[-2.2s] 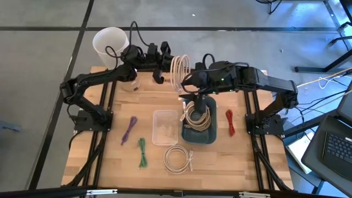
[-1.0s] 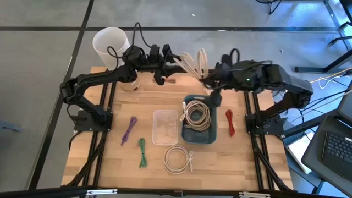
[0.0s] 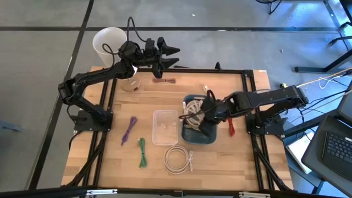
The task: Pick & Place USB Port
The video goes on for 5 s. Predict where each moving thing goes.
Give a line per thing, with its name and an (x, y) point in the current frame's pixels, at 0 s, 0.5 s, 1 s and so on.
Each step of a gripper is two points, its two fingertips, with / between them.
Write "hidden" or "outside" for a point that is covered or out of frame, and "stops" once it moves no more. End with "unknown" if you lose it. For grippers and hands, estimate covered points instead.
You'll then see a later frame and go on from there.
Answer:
coiled white cable: (195, 113) (197, 115) (198, 118) (198, 121) (199, 124) stops
robot's left gripper: (180, 50)/(179, 59) (180, 50)/(179, 59) (180, 52)/(179, 60) (180, 51)/(178, 60) (169, 71)/(166, 82) (168, 133)/(165, 143) (173, 156)/(173, 165) (162, 166)/(159, 174) (171, 159)/(166, 167) (168, 167)/(164, 173) (171, 164)/(167, 169)
robot's right gripper: (202, 121)/(202, 121) (204, 122)/(204, 121) (202, 134)/(202, 133) (198, 132)/(202, 127) (207, 106)/(211, 101) (219, 85)/(223, 80) (229, 82)/(233, 77) (230, 89)/(233, 85) stops

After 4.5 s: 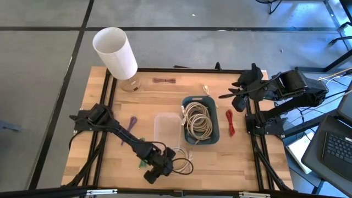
coiled white cable: (178, 160) (180, 158) (182, 157) (182, 146) (177, 125) (196, 105) (215, 85) (199, 70) (166, 75) (172, 77) (183, 74)
clear plastic container: (167, 131) (163, 130) (160, 129) stops
robot's left gripper: (168, 167)/(164, 173) (171, 164)/(167, 169) (171, 163)/(171, 163) (175, 156)/(175, 157) (170, 142)/(170, 143) (168, 102)/(168, 103) (206, 96)/(206, 96) (189, 75)/(189, 75) (148, 83)/(148, 84) (159, 89)/(159, 90) (174, 85)/(174, 85)
robot's right gripper: (229, 89)/(232, 85) (229, 90)/(232, 85) (229, 91)/(232, 86) (229, 91)/(232, 86) (229, 91)/(232, 86) (220, 87)/(222, 82) (219, 85)/(222, 80) (219, 87)/(222, 82) (221, 83)/(224, 77) (208, 87)/(210, 81) (196, 94)/(198, 85)

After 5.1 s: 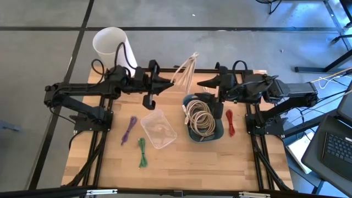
coiled white cable: (185, 74) (186, 74) (185, 72) (194, 68) (213, 65) (214, 86) (204, 108) (202, 109) (200, 111) stops
robot's left gripper: (173, 83)/(173, 83) (175, 84)/(175, 84) (175, 84)/(175, 85) (175, 84)/(174, 91) (172, 75)/(172, 86) stops
robot's right gripper: (195, 94)/(197, 84) (183, 93)/(185, 82) (181, 86)/(181, 85) (184, 82)/(184, 81) (210, 75)/(211, 75) (210, 98)/(210, 98) (204, 119)/(205, 119) (200, 121)/(200, 121) (198, 127)/(198, 126) (196, 125)/(196, 125) (195, 126)/(198, 121)

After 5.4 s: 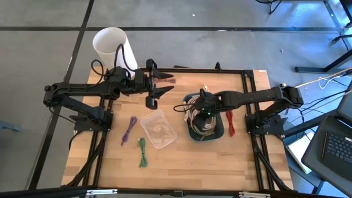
coiled white cable: (203, 122) (206, 119) (208, 118) (208, 118) (208, 118) (208, 118) (208, 118) (205, 120) (201, 123) (198, 126) (195, 129)
coiled white cable: (201, 112) (203, 110) (204, 109) (204, 111) (205, 113) (205, 113) (205, 113) (202, 115) (198, 117) (195, 120) (193, 123)
teal plastic bin: (203, 117) (206, 114) (208, 113) (208, 113) (208, 113) (208, 113) (208, 113) (205, 115) (200, 117) (198, 120) (195, 123)
clear plastic container: (159, 129) (159, 129) (159, 129) (159, 129) (159, 129) (159, 129) (159, 129) (162, 127) (165, 125) (166, 123) (166, 121)
robot's left gripper: (173, 77)/(174, 87) (173, 77)/(174, 88) (174, 78)/(174, 88) (168, 102)/(168, 109) (148, 129)/(149, 131) (138, 135)/(138, 135) (139, 136)/(139, 136) (145, 130)/(145, 130) (151, 121)/(151, 121) (155, 116)/(155, 116) (155, 115)/(155, 115)
robot's right gripper: (195, 120)/(198, 115) (199, 119)/(202, 114) (202, 121)/(206, 114) (208, 105)/(213, 98) (234, 99)/(235, 98) (240, 101)/(240, 101) (233, 94)/(233, 94) (221, 99)/(221, 99) (212, 107)/(212, 107) (209, 113)/(209, 113) (209, 119)/(209, 119)

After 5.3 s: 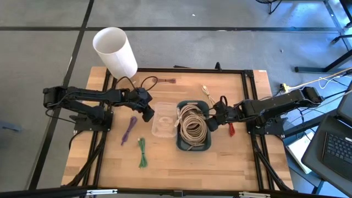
red cable bundle: (230, 123) (230, 123) (230, 123) (230, 123) (230, 123) (230, 123) (229, 122) (220, 111) (210, 97) (198, 88) (182, 96)
robot's left gripper: (155, 112)/(155, 112) (153, 116)/(153, 116) (138, 117)/(138, 117) (132, 117)/(132, 117) (131, 112)/(131, 113) (132, 114)/(132, 114) (132, 114)/(132, 114) (132, 115)/(132, 115) (144, 114)/(144, 114) (155, 95)/(154, 99) (171, 95)/(169, 101)
robot's right gripper: (209, 120)/(209, 120) (214, 118)/(214, 118) (227, 115)/(227, 115) (236, 109)/(236, 109) (229, 118)/(232, 117) (228, 120)/(234, 119) (228, 122)/(232, 121) (226, 114)/(226, 114) (223, 88)/(223, 88) (200, 87)/(200, 87) (183, 95)/(183, 95)

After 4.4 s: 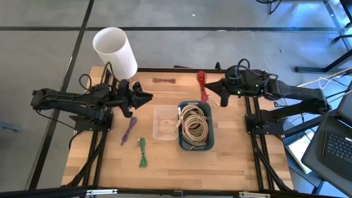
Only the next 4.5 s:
red cable bundle: (202, 86) (182, 96) (180, 98) (178, 99) (177, 101) (174, 105) (166, 113) (168, 121) (173, 108) (166, 116)
robot's left gripper: (153, 96)/(152, 98) (168, 94)/(166, 100) (180, 100)/(178, 105) (180, 104)/(180, 105) (180, 104)/(180, 105) (178, 109)/(178, 110) (167, 114)/(167, 115) (166, 126)/(167, 126) (178, 112)/(178, 113) (166, 116)/(166, 117)
robot's right gripper: (205, 86)/(205, 86) (185, 93)/(185, 93) (180, 96)/(180, 96) (180, 96)/(180, 96) (180, 97)/(180, 94) (204, 93)/(207, 87) (216, 95)/(219, 89) (218, 97)/(222, 91) stops

